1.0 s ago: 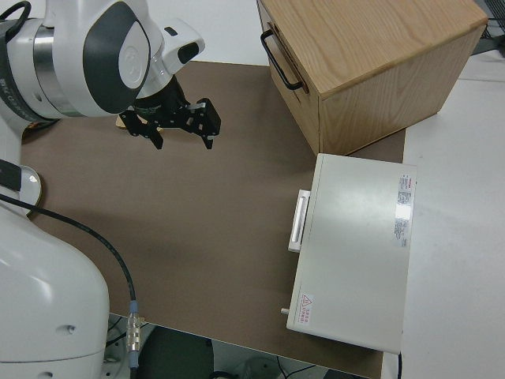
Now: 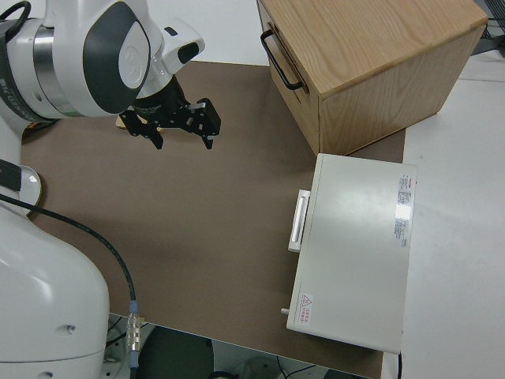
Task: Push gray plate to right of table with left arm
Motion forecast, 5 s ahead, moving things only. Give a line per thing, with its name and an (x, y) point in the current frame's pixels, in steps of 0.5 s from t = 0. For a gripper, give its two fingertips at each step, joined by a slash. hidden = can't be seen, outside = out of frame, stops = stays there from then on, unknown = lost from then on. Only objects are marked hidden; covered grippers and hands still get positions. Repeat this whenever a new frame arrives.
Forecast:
gray plate: (11, 193) (11, 193) (11, 193) (10, 194) (8, 195) (15, 196) (31, 197) (47, 199) (89, 202) (136, 206) (154, 208)
left gripper: outside outside outside outside outside outside outside (28, 203)/(0, 208) (65, 210)/(35, 214) (111, 218)/(80, 222) (119, 213)/(87, 217)

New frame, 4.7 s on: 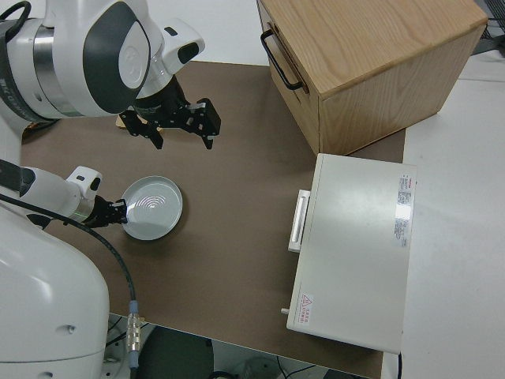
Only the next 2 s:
left gripper: (126, 221)/(95, 225) (115, 208)/(83, 212) (104, 196)/(72, 200) (95, 186)/(62, 189) outside

